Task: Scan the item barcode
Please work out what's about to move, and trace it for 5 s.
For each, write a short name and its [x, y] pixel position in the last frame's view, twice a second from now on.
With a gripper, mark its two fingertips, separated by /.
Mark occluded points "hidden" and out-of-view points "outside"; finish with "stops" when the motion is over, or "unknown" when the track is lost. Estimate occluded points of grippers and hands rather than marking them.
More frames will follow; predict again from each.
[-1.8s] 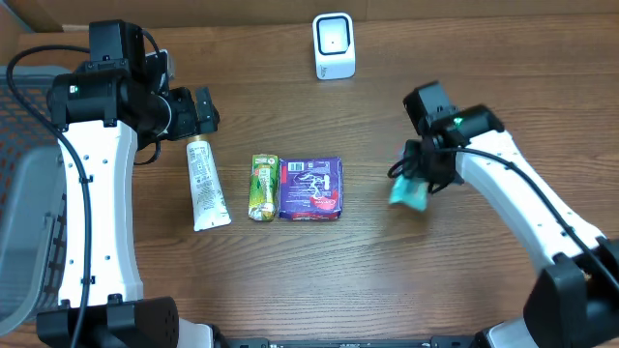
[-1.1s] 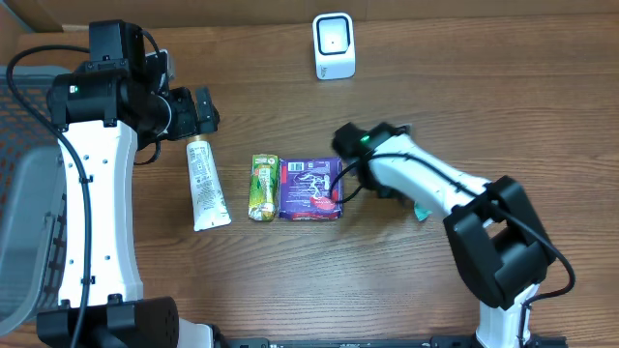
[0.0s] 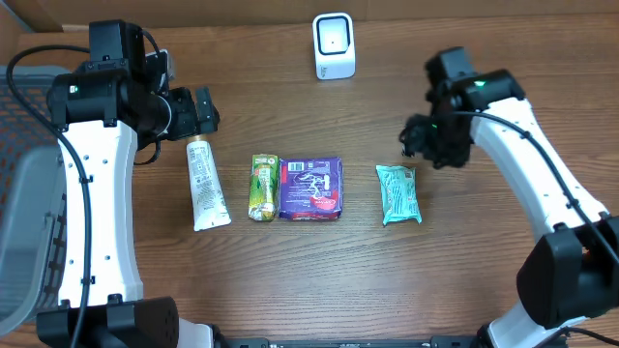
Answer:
teal wipes packet: [399, 194] [399, 194] [402, 178] [404, 162] [405, 145] [404, 130] [395, 120] [396, 140] [402, 152] [401, 131] [385, 99]
right gripper: [403, 141]/[407, 154] [386, 216]/[416, 227] [397, 207]/[412, 213] [405, 185]/[414, 190] [410, 154]/[420, 163] [413, 126]/[424, 139] [409, 126]/[418, 137] [412, 145]/[421, 154] [421, 154]/[426, 159] [424, 132]/[427, 136] [405, 101]/[409, 107]

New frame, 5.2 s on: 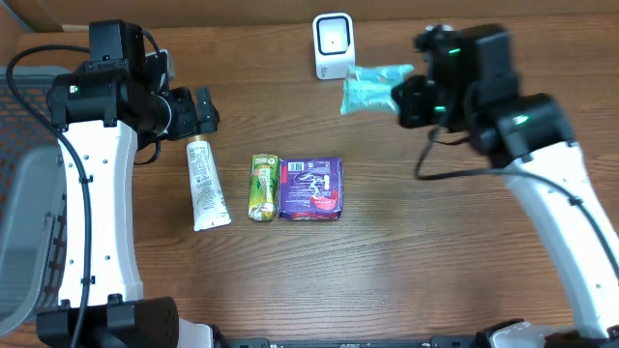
teal wipes packet: [376, 89] hidden [346, 19] [342, 40] [340, 28] [342, 33] [356, 38] [406, 80] [454, 116] [497, 146] [523, 164]
right gripper: [393, 92]/[397, 99] [366, 5]/[373, 6] [348, 23]/[355, 25] [340, 39]/[345, 40] [340, 29]/[345, 30] [341, 31]/[346, 32] [358, 38]/[363, 40] [418, 82]/[422, 87] [468, 115]/[473, 127] [503, 131]/[512, 156] [486, 108]/[502, 118]

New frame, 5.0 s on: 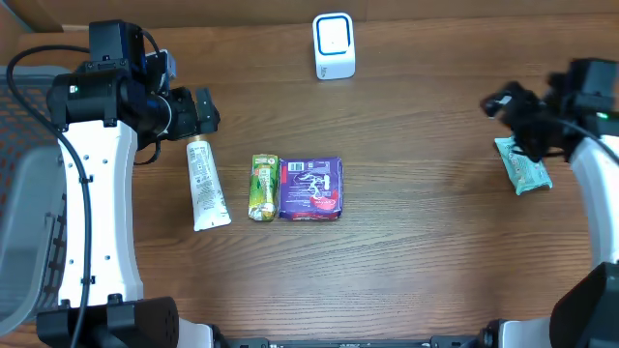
purple square pack: [310, 189] [310, 189] [310, 189] [310, 189] [314, 189] [318, 190] [328, 151] [339, 111] [386, 25] hidden [352, 5]
right gripper: [486, 108]/[502, 118] [370, 153]/[384, 160] [325, 186]/[342, 191] [315, 194]/[333, 199] [323, 196]/[336, 200] [334, 198]/[340, 201] [346, 161]/[352, 165] [359, 124]/[364, 129] [395, 24]/[403, 26] [381, 0]/[391, 0] [367, 2]/[375, 2]

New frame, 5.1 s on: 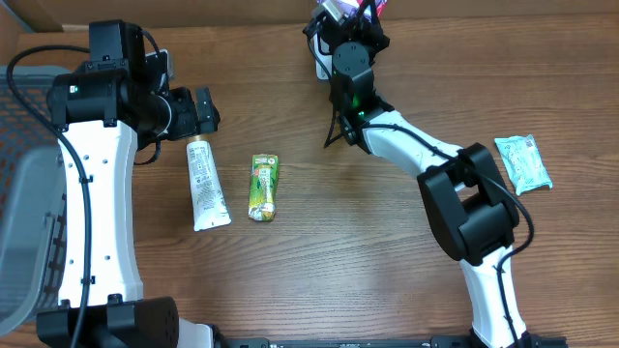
purple square pack: [352, 5] [351, 8] [352, 11] [351, 12] [351, 12] [354, 13] [380, 29] [437, 79] [494, 128] [519, 147] [519, 147]
right gripper: [364, 3]/[372, 2] [365, 7]/[372, 7] [366, 12]/[372, 12] [365, 13]/[371, 14] [364, 13]/[370, 14] [366, 16]/[373, 17] [392, 36]/[400, 38] [447, 82]/[454, 88] [501, 128]/[508, 138] [516, 103]/[529, 118] [380, 104]/[388, 116]

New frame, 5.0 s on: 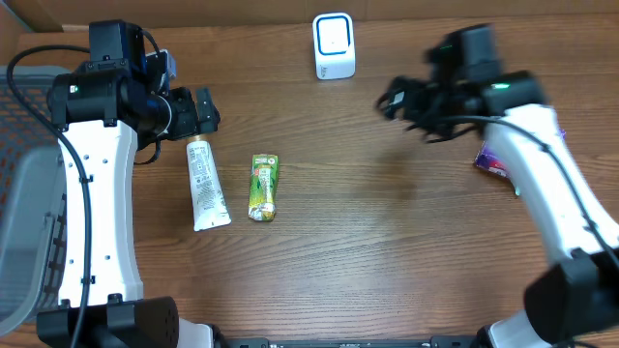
green snack pouch: [263, 188] [263, 188] [264, 188] [275, 183] [315, 154] [340, 96] [343, 63] [339, 52] [339, 72] [371, 4] [352, 9]
right gripper: [380, 104]/[388, 116] [294, 166]/[306, 174] [265, 193]/[276, 200] [274, 202]/[283, 201] [316, 163]/[324, 167] [341, 112]/[346, 116] [346, 83]/[349, 88] [342, 71]/[345, 77] [336, 82]/[342, 87] [370, 10]/[376, 13] [352, 11]/[360, 13]

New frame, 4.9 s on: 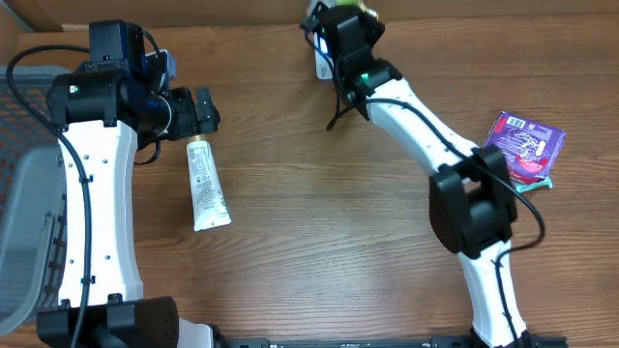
purple square pack: [519, 147] [519, 147] [519, 147] [519, 147] [519, 147] [520, 148] [529, 152] [539, 157] [549, 161] stops
green snack pouch: [354, 8] [346, 16] [344, 21] [350, 21] [411, 27] [455, 114] [469, 135] [478, 135] [486, 135] stops
left gripper: [215, 120]/[203, 93] [215, 120]/[203, 93] [215, 120]/[203, 93] [215, 120]/[203, 93] [215, 120]/[203, 93] [215, 120]/[203, 93] [215, 119]/[203, 92] [215, 119]/[203, 92] [215, 118]/[203, 91] [217, 146]/[194, 139] [219, 175]/[186, 188]
right gripper: [353, 10]/[362, 12] [346, 18]/[355, 20] [343, 23]/[353, 25] [348, 23]/[357, 26] [408, 37]/[415, 41] [445, 117]/[454, 126] [411, 130]/[422, 139] [362, 122]/[373, 130] [312, 114]/[325, 122] [331, 109]/[344, 116] [350, 104]/[363, 111]

